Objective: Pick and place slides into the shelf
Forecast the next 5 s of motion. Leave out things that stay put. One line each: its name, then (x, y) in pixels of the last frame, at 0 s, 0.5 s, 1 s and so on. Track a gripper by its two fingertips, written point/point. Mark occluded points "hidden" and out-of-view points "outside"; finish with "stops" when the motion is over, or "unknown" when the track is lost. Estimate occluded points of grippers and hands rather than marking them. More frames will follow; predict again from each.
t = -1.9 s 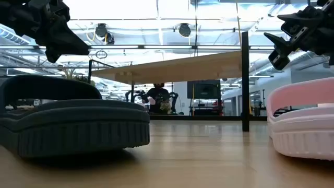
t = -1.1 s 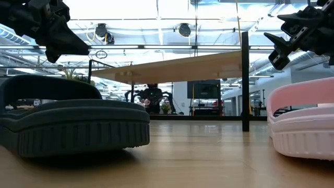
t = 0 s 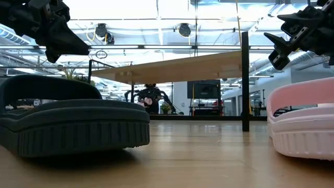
robot's left gripper: (90, 52)/(90, 48) (90, 52)/(90, 48) (92, 52)/(91, 51) (95, 35)/(94, 31) outside outside outside outside (1, 24)/outside outside outside
robot's right gripper: (279, 20)/(267, 36) (279, 20)/(267, 36) (275, 21)/(264, 37) outside outside outside outside outside outside outside outside

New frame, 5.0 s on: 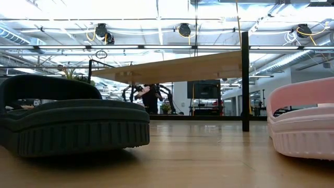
black slide sandal: hidden hidden hidden hidden hidden hidden hidden (17, 43) (97, 2) (122, 8) (137, 16)
robot's left gripper: outside outside outside outside outside outside outside outside outside outside (144, 6)/(144, 6)

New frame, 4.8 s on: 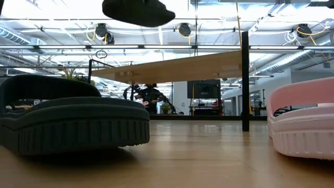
black slide sandal: (138, 11) (137, 24) (136, 37) (136, 51) (136, 54) (130, 53) (123, 58) (121, 60) (120, 62) (117, 62) (116, 62)
robot's left gripper: (145, 1)/(145, 1) (138, 10)/(138, 10) (134, 23)/(134, 23) (143, 43)/(143, 43) (141, 44)/(141, 44) (136, 45)/(136, 45) (132, 51)/(132, 51) (131, 53)/(131, 53) (132, 59)/(132, 59) (130, 62)/(130, 62) (129, 63)/(129, 65)

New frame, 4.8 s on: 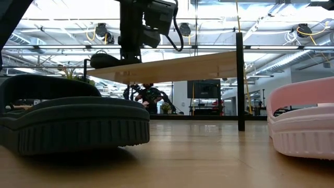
robot's left gripper: (129, 64)/(129, 64) (129, 62)/(129, 66) (131, 59)/(130, 66) (129, 54)/(129, 61) (127, 39)/(128, 44) (109, 4)/outside (95, 4)/outside (83, 30)/(88, 12) (67, 64)/(71, 55) (59, 77)/(62, 74) (41, 88)/(41, 92)

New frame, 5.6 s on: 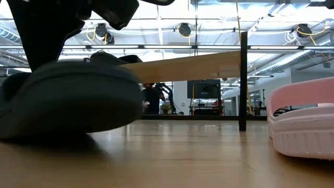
black slide sandal: (67, 101) (50, 94) (60, 55) (75, 40) (143, 19) (168, 3) (162, 8) (158, 10) (160, 9) (165, 13) (167, 19)
robot's left gripper: (45, 87)/(45, 87) (41, 77)/(41, 77) (69, 52)/(69, 52) (84, 33)/(84, 33) outside outside outside (157, 4)/(157, 4) (163, 0)/(163, 0) (164, 5)/(164, 5) (166, 7)/(166, 7)

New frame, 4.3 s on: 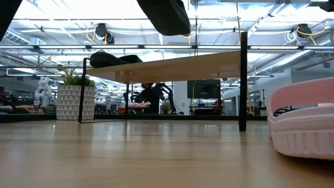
black slide sandal: (164, 10) (167, 16) (169, 22) (162, 28) (153, 40) (154, 47) (151, 50) (147, 53) (144, 56) (141, 55) (140, 55)
robot's left gripper: (164, 3)/(164, 3) (163, 6)/(163, 6) (175, 24)/(175, 24) (162, 18)/(162, 18) (157, 33)/(157, 33) (157, 39)/(157, 39) (156, 49)/(156, 49) (152, 51)/(152, 51) (150, 53)/(150, 53) (147, 52)/(147, 52) (144, 49)/(144, 49)

